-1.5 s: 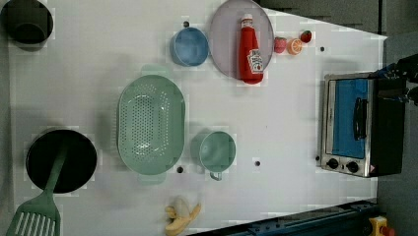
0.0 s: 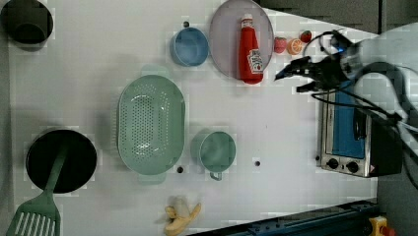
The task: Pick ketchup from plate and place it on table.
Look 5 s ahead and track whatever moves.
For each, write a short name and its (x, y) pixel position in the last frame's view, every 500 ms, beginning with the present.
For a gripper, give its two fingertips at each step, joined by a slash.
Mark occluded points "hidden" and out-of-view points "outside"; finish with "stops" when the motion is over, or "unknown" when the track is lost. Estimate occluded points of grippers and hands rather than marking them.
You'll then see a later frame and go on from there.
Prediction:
red ketchup bottle: (250, 51) (250, 51) (250, 45) (250, 39) (251, 37) (249, 42) (247, 46) stops
black robot gripper: (275, 79)/(297, 90) (261, 66)/(281, 71) (255, 54)/(271, 59) (249, 42)/(260, 47) (249, 40)/(261, 46) (264, 46)/(278, 51) (296, 60)/(311, 64) (331, 77)/(346, 81) (299, 109)/(313, 113) (275, 122)/(289, 126) (277, 110)/(294, 116)

